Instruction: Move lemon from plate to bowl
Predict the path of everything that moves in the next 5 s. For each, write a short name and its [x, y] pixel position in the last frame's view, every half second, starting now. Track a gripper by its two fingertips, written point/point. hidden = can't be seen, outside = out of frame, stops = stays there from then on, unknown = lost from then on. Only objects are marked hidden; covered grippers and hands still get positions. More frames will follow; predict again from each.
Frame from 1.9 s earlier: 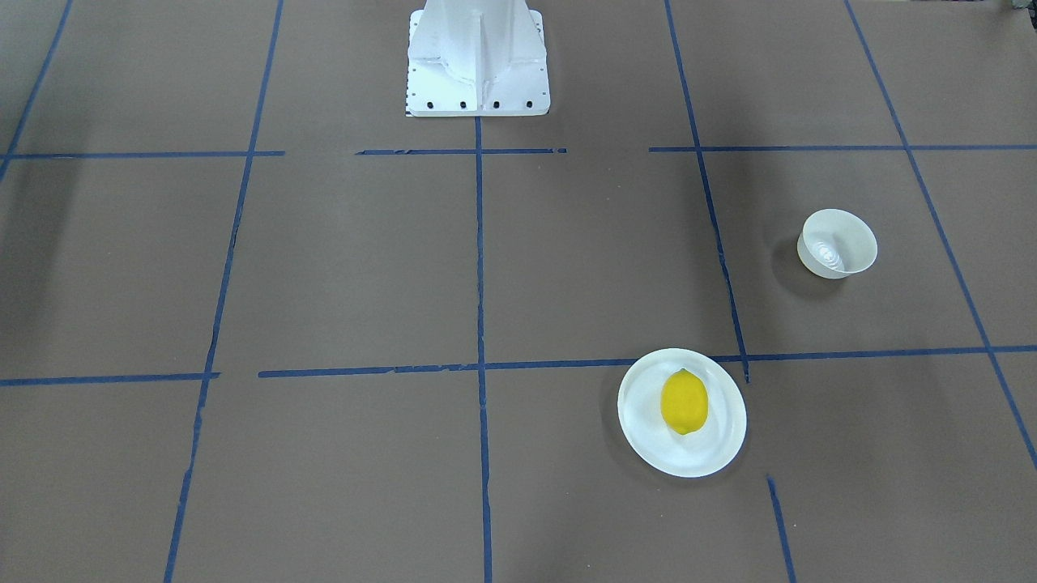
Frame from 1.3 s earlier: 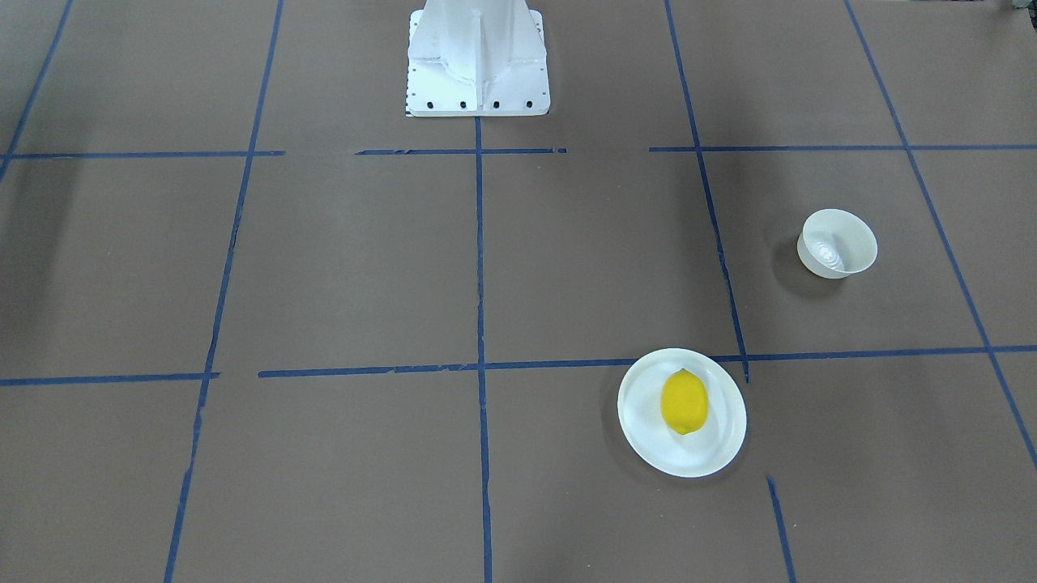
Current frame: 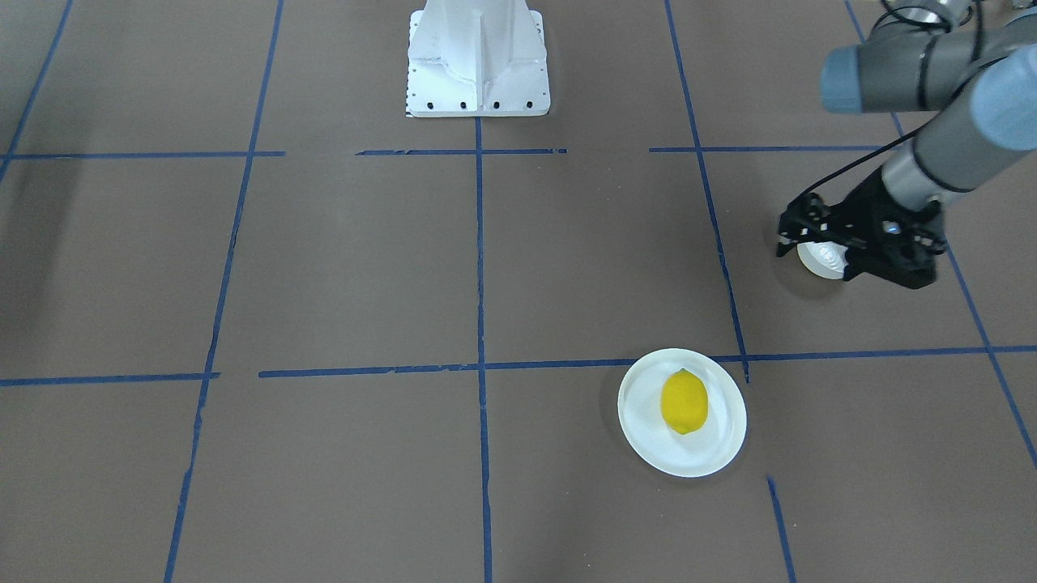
yellow lemon: [684, 402] [684, 402] [684, 402] [684, 402] [684, 402] [698, 401] [757, 345] [839, 254] [856, 235] [847, 243] [846, 245]
robot's left gripper: [846, 275]/[785, 252] [736, 344]/[678, 322] [733, 399]/[672, 380] [729, 420]/[669, 403] [712, 411]/[655, 396] [706, 411]/[664, 400] [794, 328]/[750, 319] [867, 237]/[827, 235] [867, 231]/[829, 229] [868, 231]/[823, 228] [892, 220]/[839, 213]

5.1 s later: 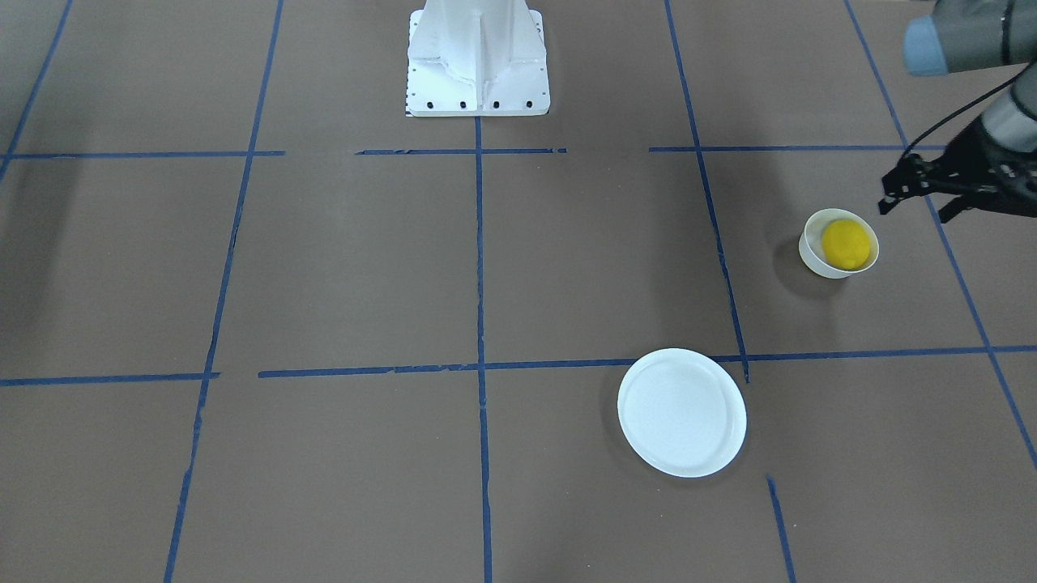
robot's left gripper: [934, 220]/[878, 212] outside outside outside outside outside outside outside outside stops

